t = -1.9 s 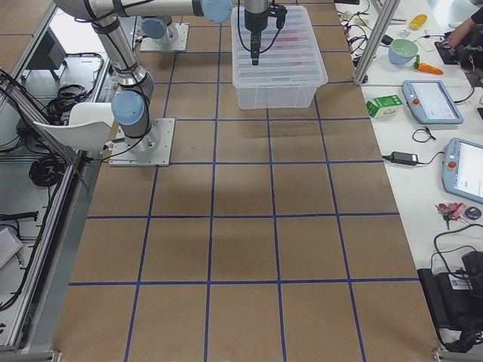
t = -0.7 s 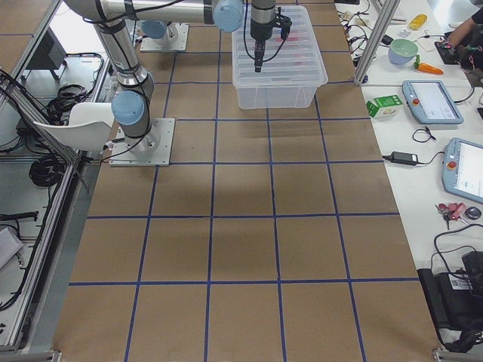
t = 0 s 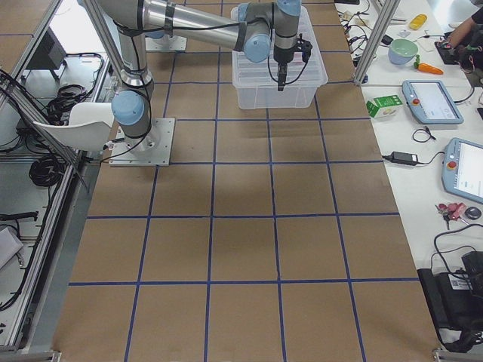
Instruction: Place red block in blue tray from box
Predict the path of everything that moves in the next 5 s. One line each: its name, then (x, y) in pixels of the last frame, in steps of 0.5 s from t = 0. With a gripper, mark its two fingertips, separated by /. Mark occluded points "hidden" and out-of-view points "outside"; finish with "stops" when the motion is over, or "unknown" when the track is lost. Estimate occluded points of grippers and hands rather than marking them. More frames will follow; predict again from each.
clear plastic box lid: (276, 43) (276, 44) (277, 47) (277, 49) (278, 54) (279, 59) (279, 63) (280, 67) (280, 69) stops
robot gripper: (281, 90)/(281, 87) (281, 96)/(281, 93) (282, 101)/(282, 97) (283, 105)/(283, 102) (284, 112)/(284, 108) (286, 120)/(286, 115) (287, 125)/(287, 120) (288, 129)/(288, 125) (288, 132)/(288, 128) (288, 135)/(288, 130) (283, 114)/(283, 110)

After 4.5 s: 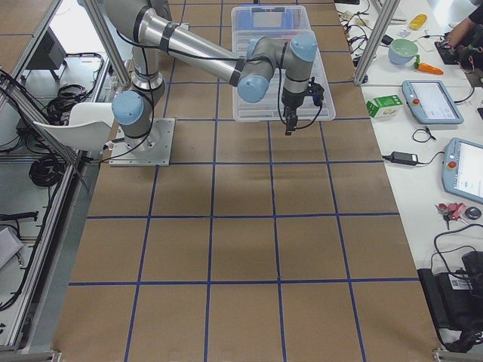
robot gripper: (288, 135)/(288, 130) (283, 113)/(283, 109) (277, 92)/(277, 88) (274, 79)/(274, 75) (274, 77)/(274, 73) (274, 79)/(274, 75) (273, 80)/(273, 76) (275, 90)/(275, 86) (277, 101)/(277, 97) (284, 121)/(284, 117) (286, 132)/(286, 127)

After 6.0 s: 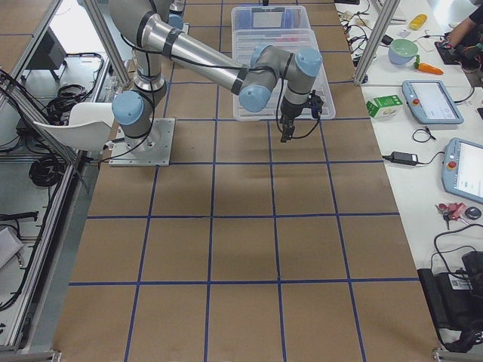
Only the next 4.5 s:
clear plastic box lid: (279, 71) (278, 64) (278, 57) (277, 50) (276, 44) stops
robot gripper: (284, 142)/(284, 137) (283, 132)/(283, 127) (282, 121)/(282, 117) (281, 111)/(281, 107) (279, 104)/(279, 100) (275, 96)/(275, 92) (272, 88)/(272, 84) (268, 81)/(268, 77) (264, 75)/(264, 71) (261, 70)/(261, 66)

